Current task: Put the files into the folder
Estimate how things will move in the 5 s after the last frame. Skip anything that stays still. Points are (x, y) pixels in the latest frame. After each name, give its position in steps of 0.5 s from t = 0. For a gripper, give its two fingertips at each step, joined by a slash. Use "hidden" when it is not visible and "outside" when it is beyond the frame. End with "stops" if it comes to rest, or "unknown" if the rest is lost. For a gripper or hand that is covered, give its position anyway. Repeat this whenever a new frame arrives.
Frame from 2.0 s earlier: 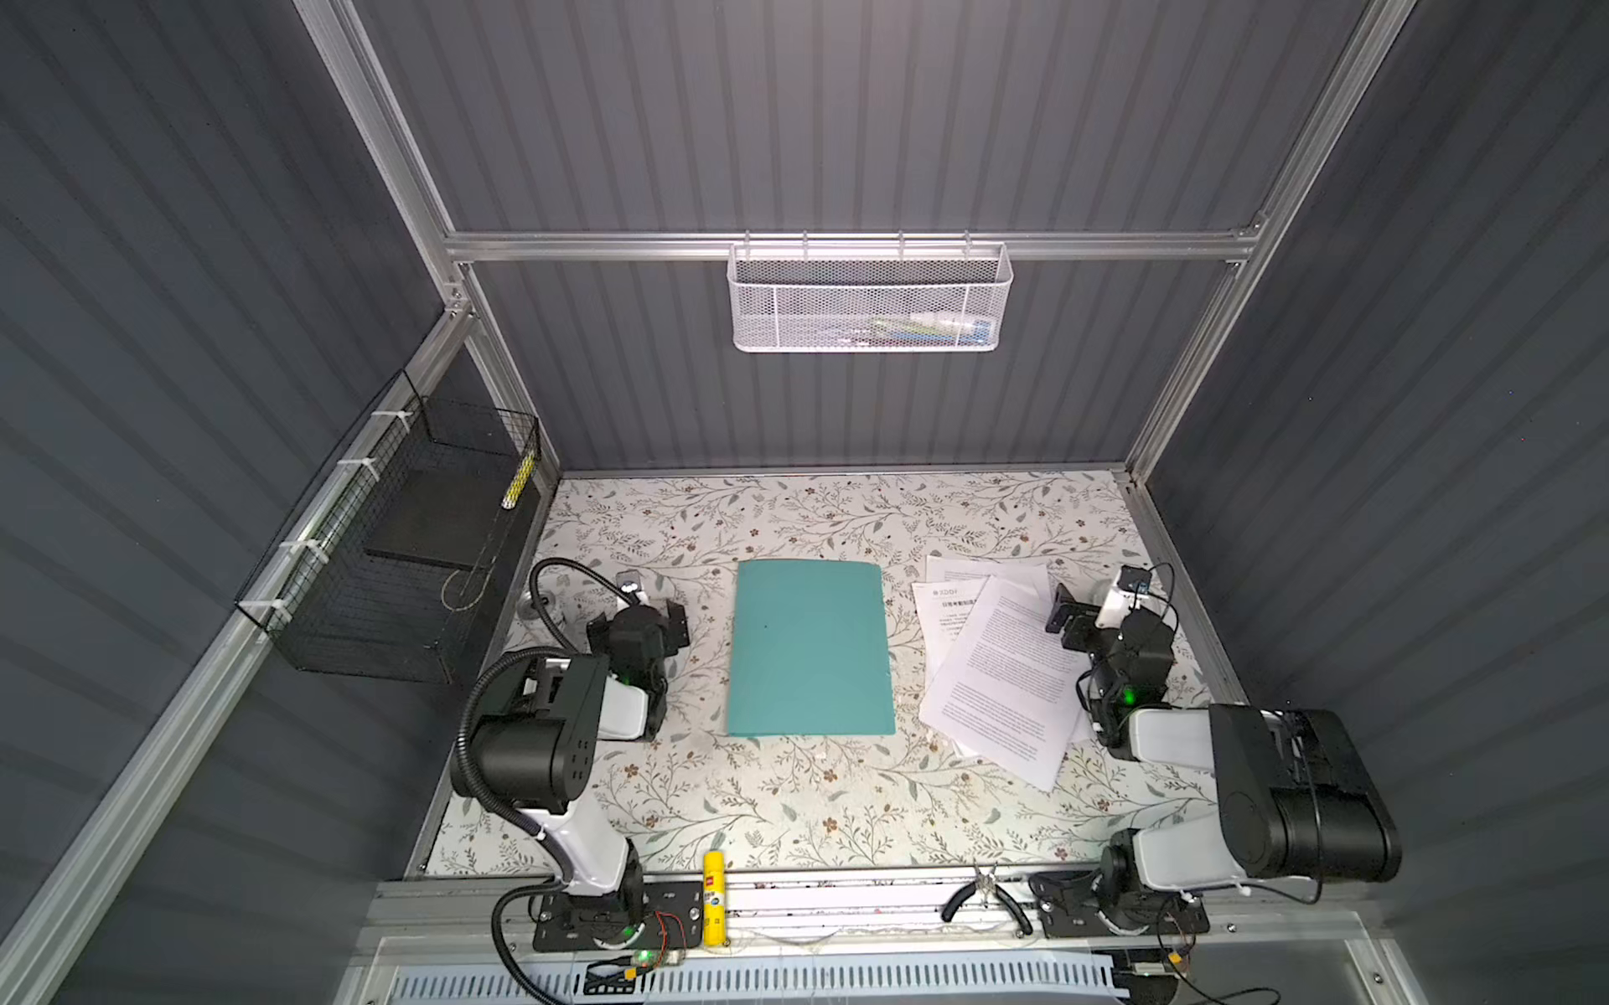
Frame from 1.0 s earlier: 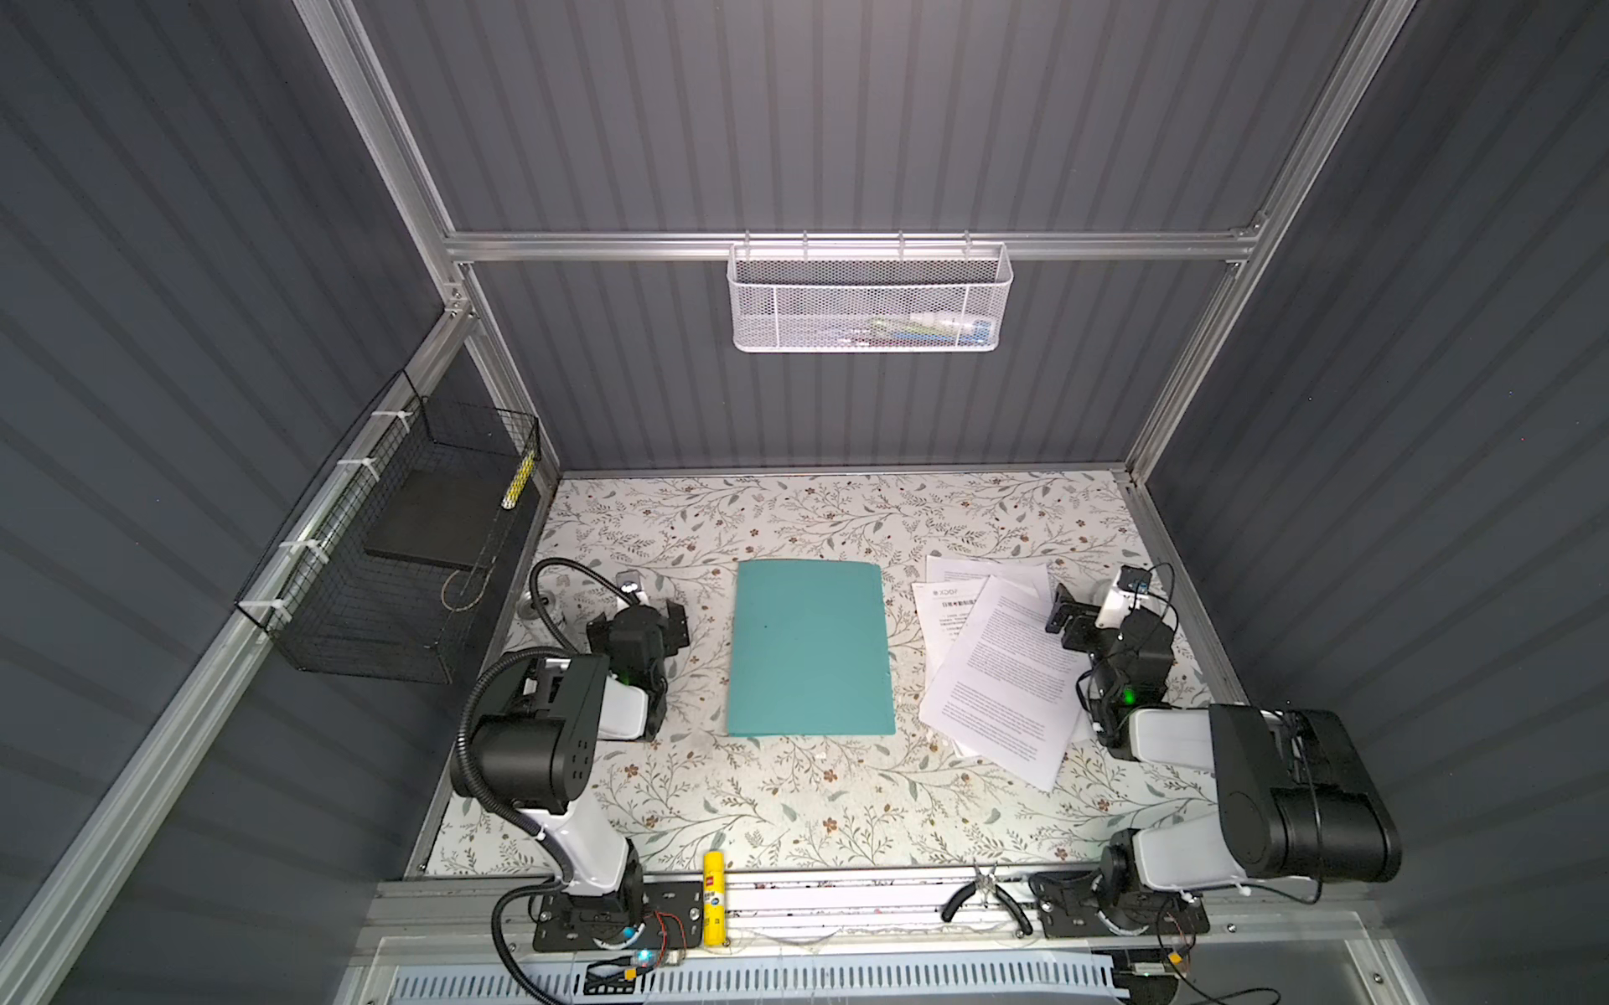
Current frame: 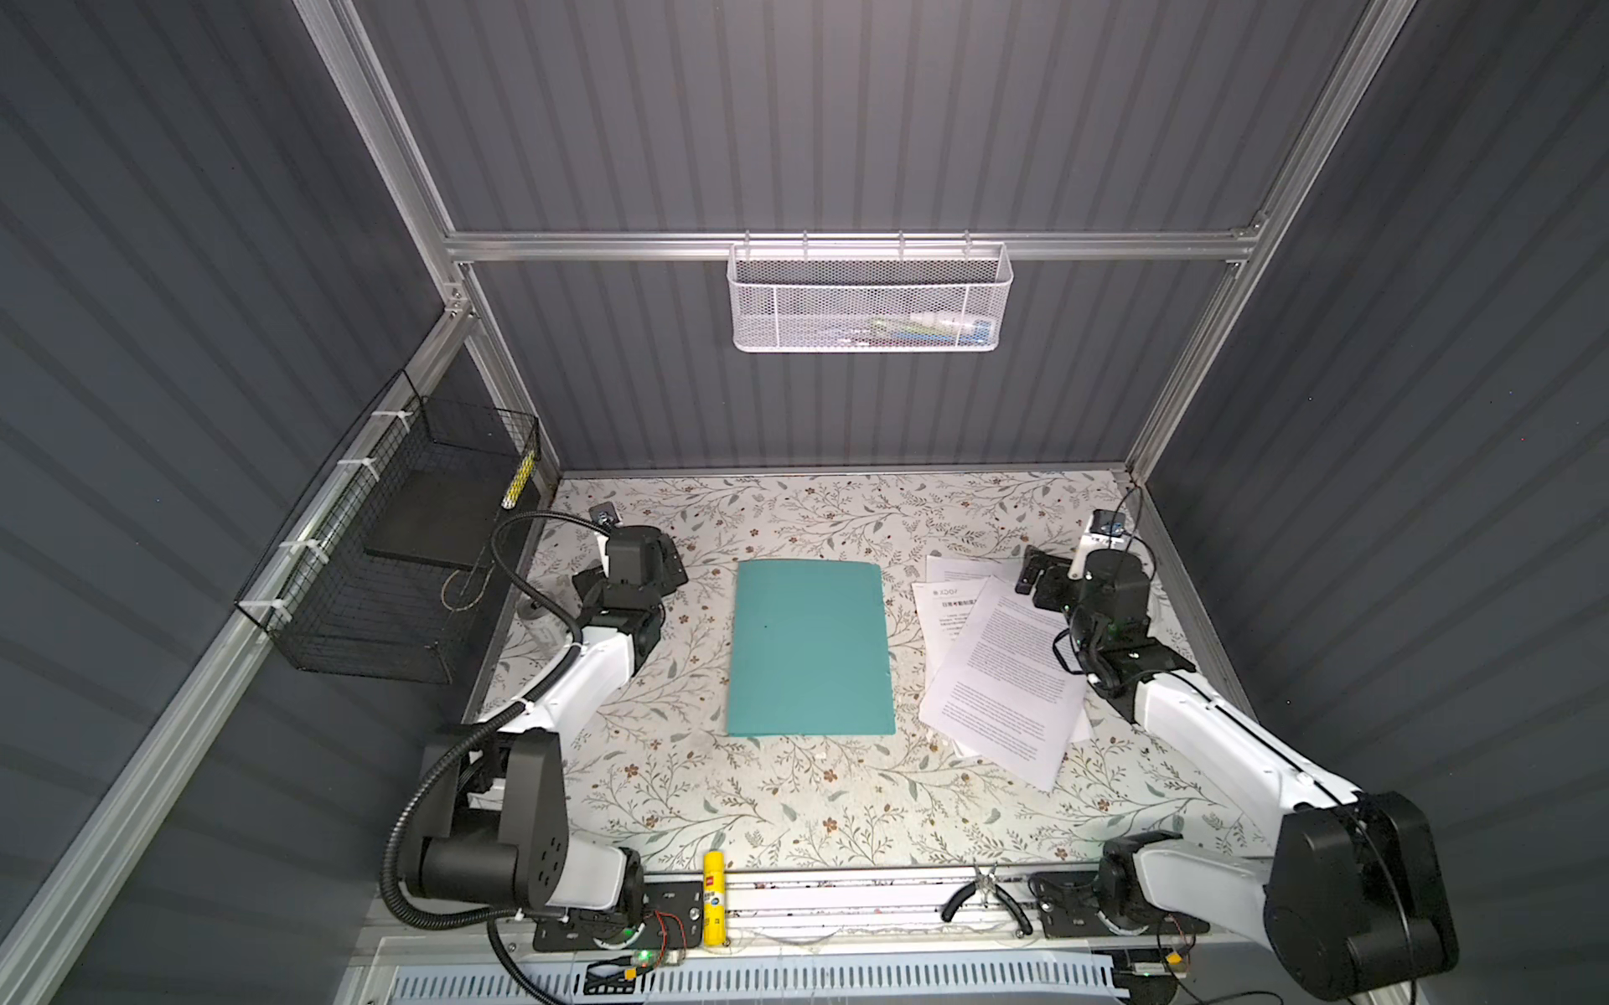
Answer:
robot's left gripper: (600, 573)/(661, 551) (650, 623)/(704, 597) (689, 689)/(733, 656) (740, 719)/(784, 688) (753, 735)/(788, 705) (752, 735)/(781, 705) (749, 740)/(772, 711) (751, 732)/(768, 708) stops
robot's right gripper: (1029, 548)/(1093, 561) (985, 550)/(1039, 560) (929, 600)/(966, 616) (896, 625)/(929, 642) (892, 626)/(921, 644) (890, 628)/(916, 647) (890, 630)/(916, 648) (887, 635)/(912, 654) stops

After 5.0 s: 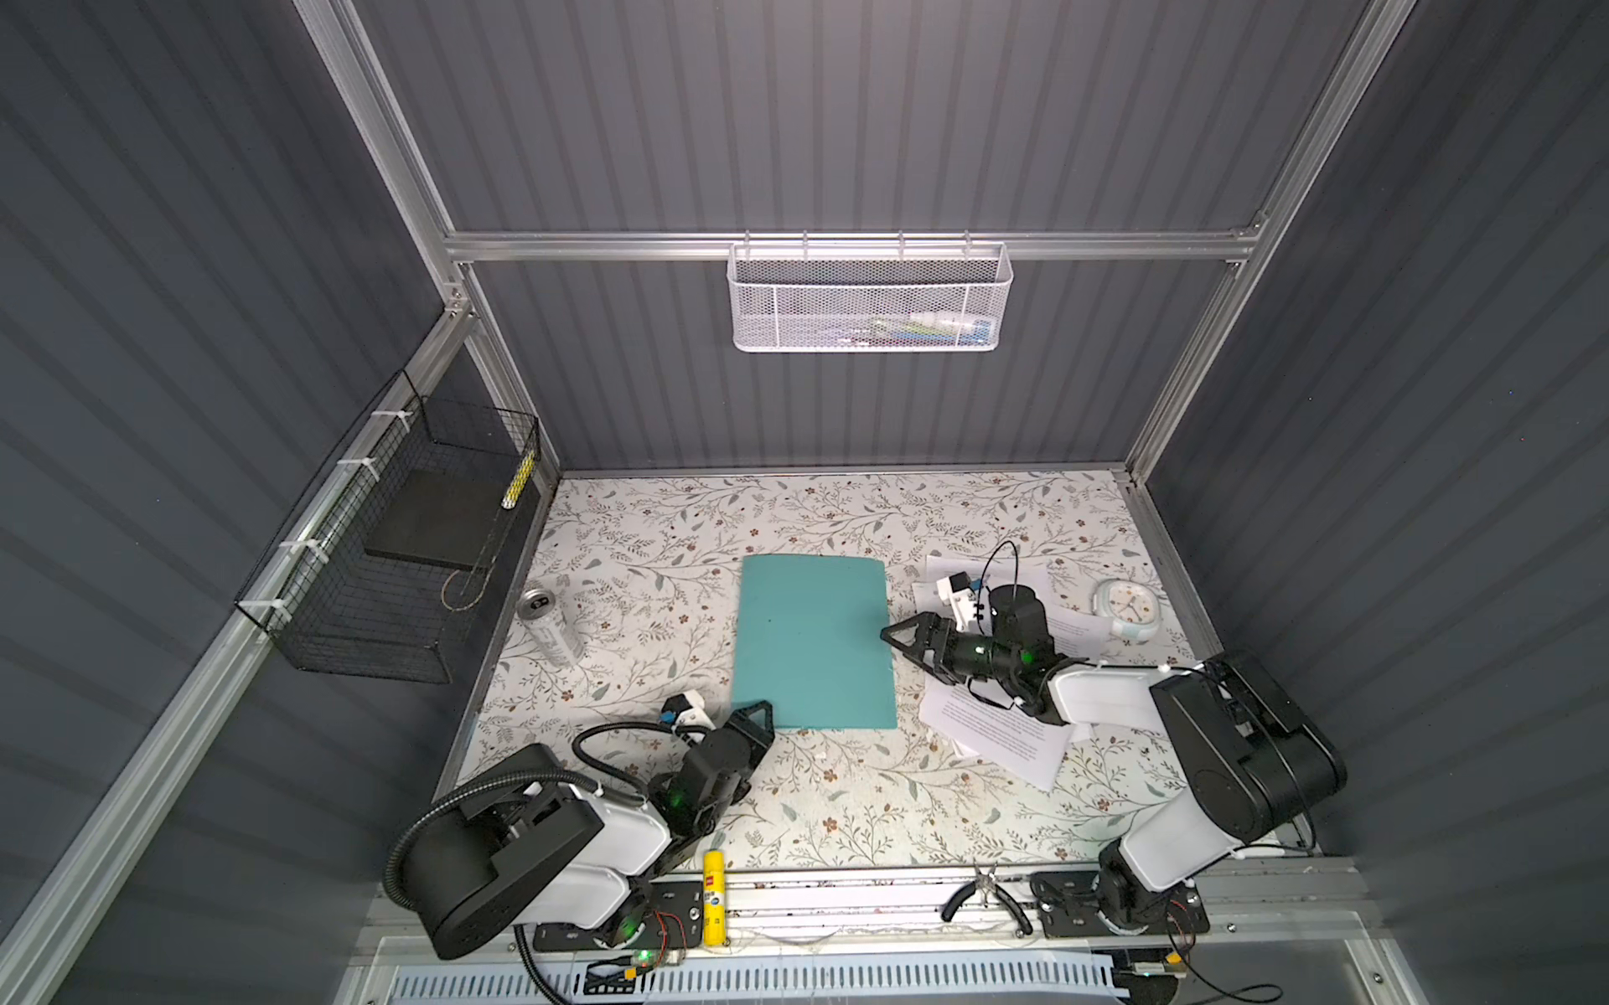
robot's left gripper: (758, 722)/(769, 706) (771, 713)/(781, 695) (778, 704)/(789, 683) (783, 685)/(788, 674) (792, 671)/(792, 670) stops
robot's right gripper: (882, 635)/(902, 653) (881, 641)/(903, 658) (866, 646)/(893, 661) (858, 651)/(885, 664) (860, 653)/(887, 667) (864, 647)/(891, 661) (869, 646)/(889, 660) (877, 651)/(885, 663) (891, 654)/(899, 666) (896, 666)/(905, 678) (892, 668)/(897, 676)

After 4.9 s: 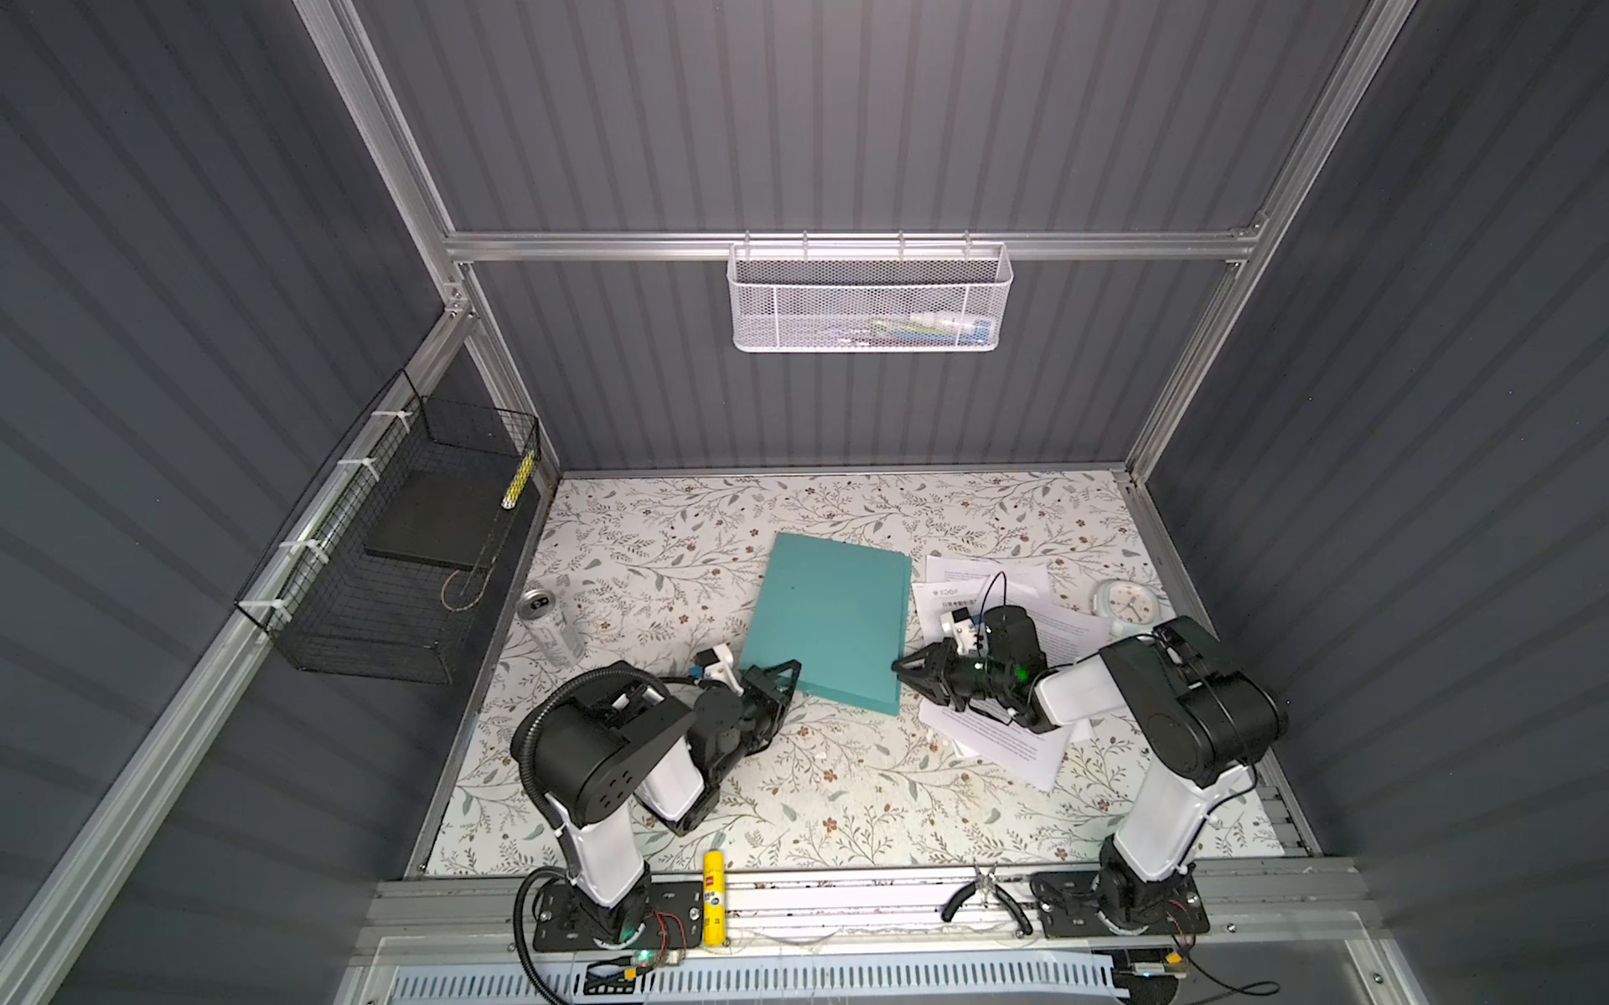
robot's left gripper: (799, 666)/(799, 666) (800, 669)/(800, 668) (796, 676)/(802, 664) (751, 655)/(792, 640) (747, 691)/(796, 701) (767, 678)/(812, 696) (803, 669)/(831, 683) (820, 665)/(821, 666) (812, 658)/(812, 658) (800, 656)/(800, 656) (788, 658)/(789, 658)
robot's right gripper: (893, 667)/(899, 677) (888, 664)/(891, 670) (886, 658)/(887, 659) (880, 646)/(880, 647) (872, 621)/(873, 622) (850, 615)/(851, 616) (841, 620)/(841, 620) (842, 615)/(843, 616) (868, 553)/(876, 572) (880, 585)/(889, 599) (826, 616)/(838, 628)

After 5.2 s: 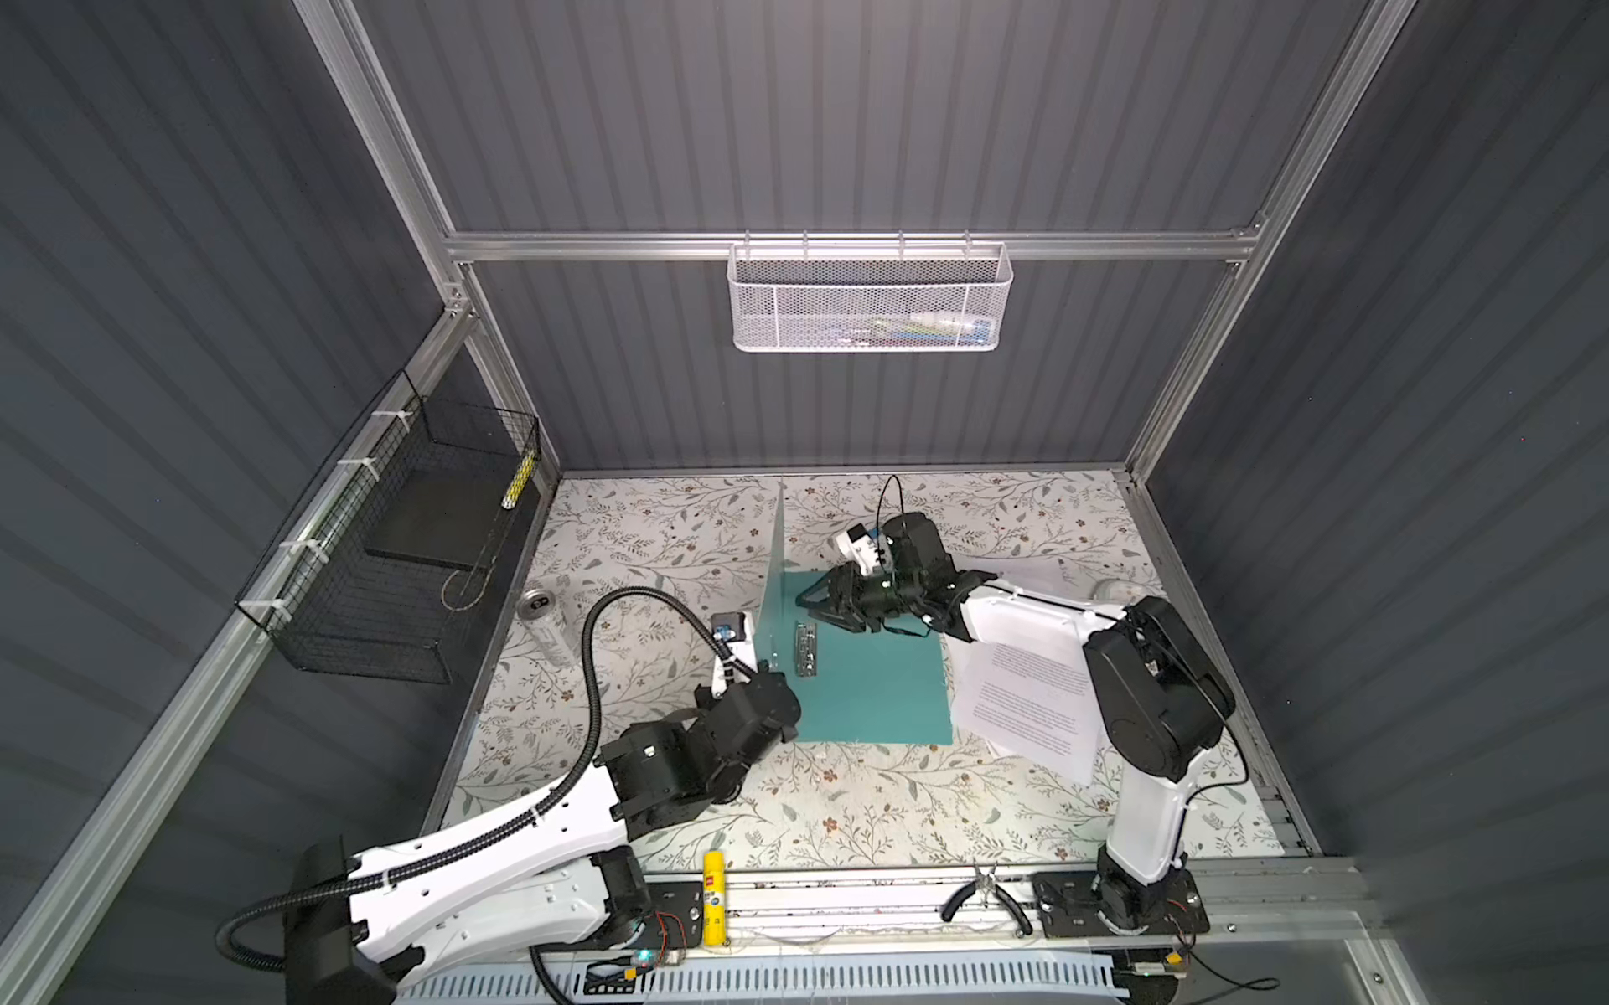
teal folder: (850, 641) (816, 645) (782, 652) stops
robot's left gripper: (764, 665)/(765, 665) (677, 671)/(742, 661) (626, 640)/(698, 628) (772, 608)/(835, 614) (859, 617)/(908, 628) (842, 604)/(888, 610) (839, 607)/(882, 610) (838, 612)/(880, 615) stops
robot's right gripper: (796, 601)/(808, 612) (729, 587)/(743, 595) (713, 604)/(729, 610) (872, 589)/(891, 594) (1079, 637)/(1109, 658) (1108, 664)/(1135, 692) (1107, 660)/(1127, 683) (1088, 667)/(1101, 685) (1089, 657)/(1100, 673) (1076, 660)/(1084, 672) (1080, 653)/(1081, 654)

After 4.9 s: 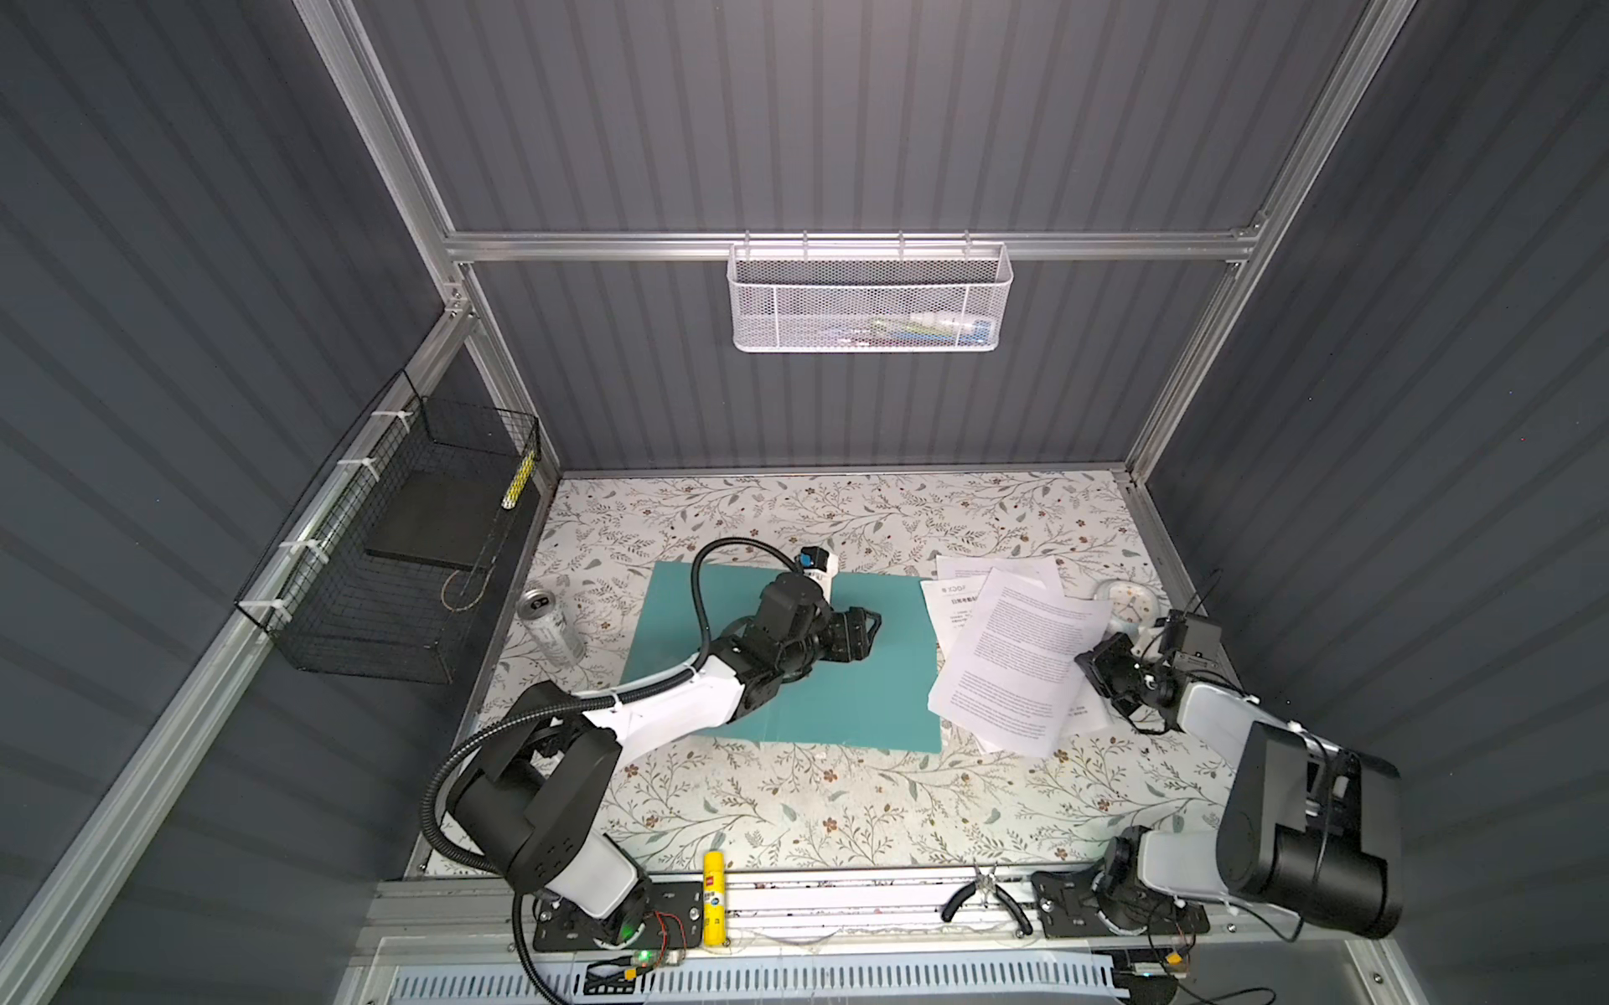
densely printed paper sheet: (1021, 661) (1013, 638) (913, 580) (820, 590) (812, 573) (772, 560) (764, 590) (777, 595) (774, 600) (748, 622) (735, 620)
robot's left gripper: (840, 617)/(878, 618) (794, 602)/(834, 606) (743, 610)/(796, 610) (728, 615)/(789, 613) (725, 614)/(786, 611) (725, 611)/(786, 608) (725, 611)/(786, 608) (722, 613)/(782, 609) (712, 618)/(766, 606) (710, 632)/(761, 616) (708, 638)/(759, 621)
robot's right gripper: (1078, 659)/(1079, 660) (1054, 604)/(1055, 605) (930, 550)/(930, 551) (829, 547)/(830, 547) (818, 540)/(818, 540) (797, 526)/(798, 527) (792, 558)/(793, 559) (810, 569)/(811, 570) (808, 567)/(809, 567) (782, 592)/(783, 592) (769, 590)/(770, 590)

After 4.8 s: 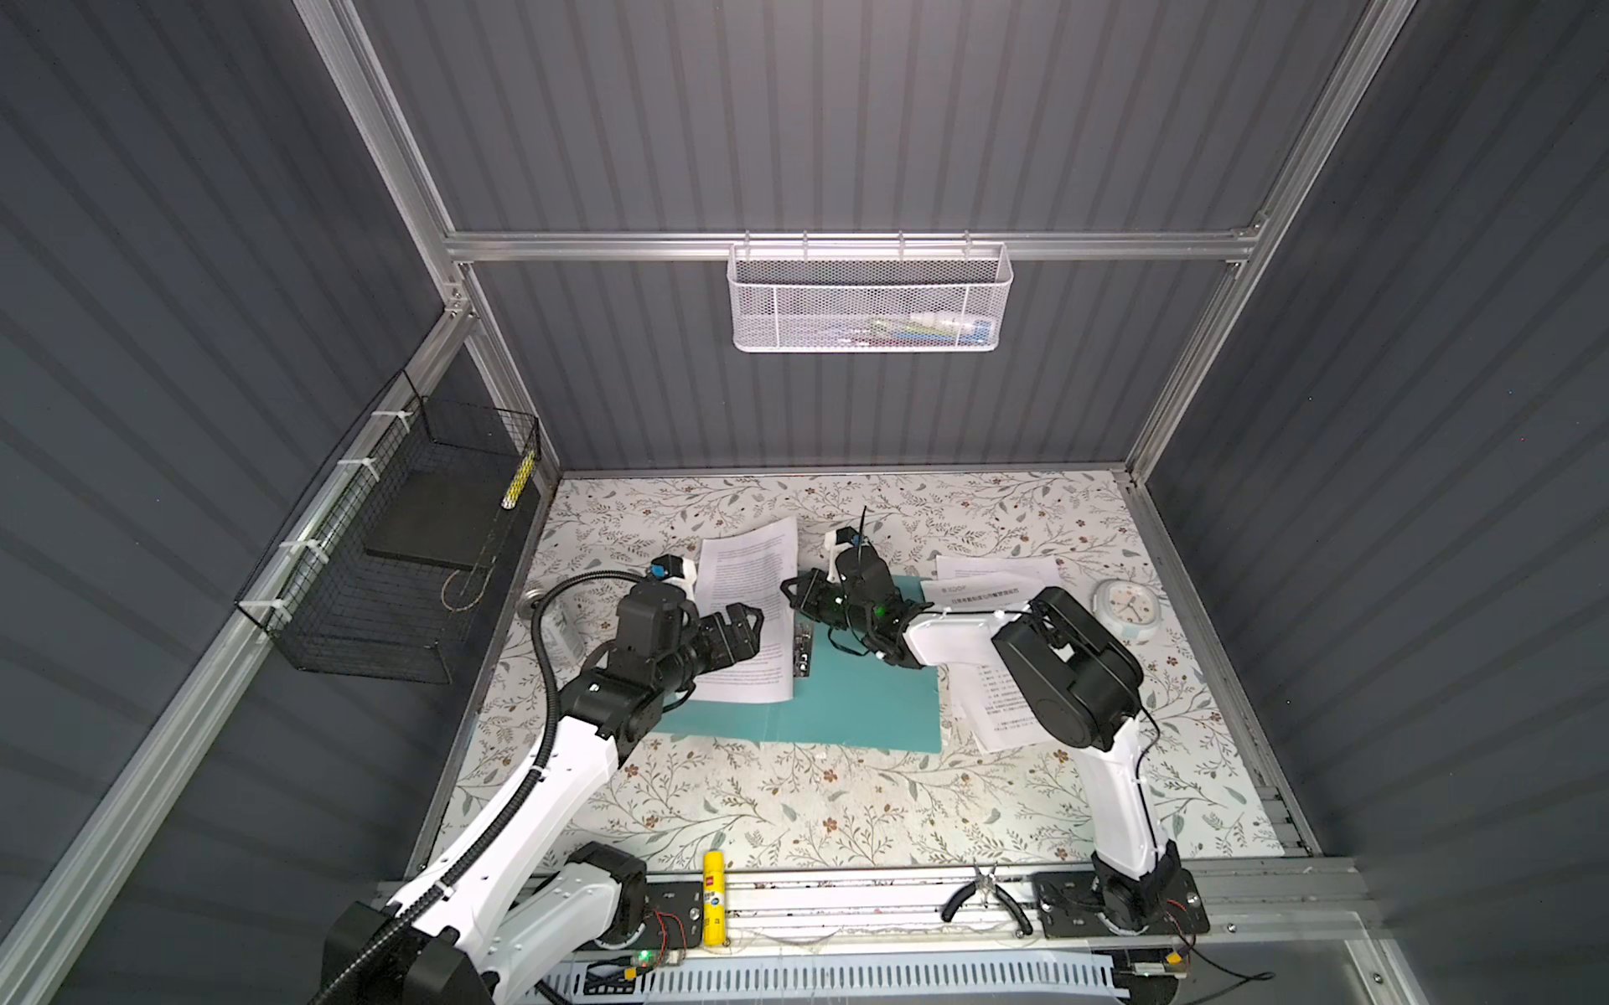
densely printed paper sheet: (744, 616) (721, 626) (713, 629) (708, 634) (705, 642) stops
robot's left gripper: (708, 631)/(759, 615) (706, 640)/(757, 624) (703, 645)/(754, 628) (702, 647)/(752, 629) (696, 648)/(747, 630) (693, 655)/(744, 636) (691, 658)/(742, 638) (688, 658)/(739, 637) (681, 642)/(736, 619) (688, 647)/(744, 629) (690, 668)/(746, 649)
robot's right gripper: (780, 586)/(781, 587) (751, 595)/(752, 596) (744, 596)/(745, 597) (741, 611)/(742, 611) (740, 615)/(741, 615) (745, 618)/(746, 619) (743, 625)/(744, 625) (737, 618)/(752, 629) (785, 560)/(815, 574) (852, 622)/(879, 626) (892, 717)/(915, 720)

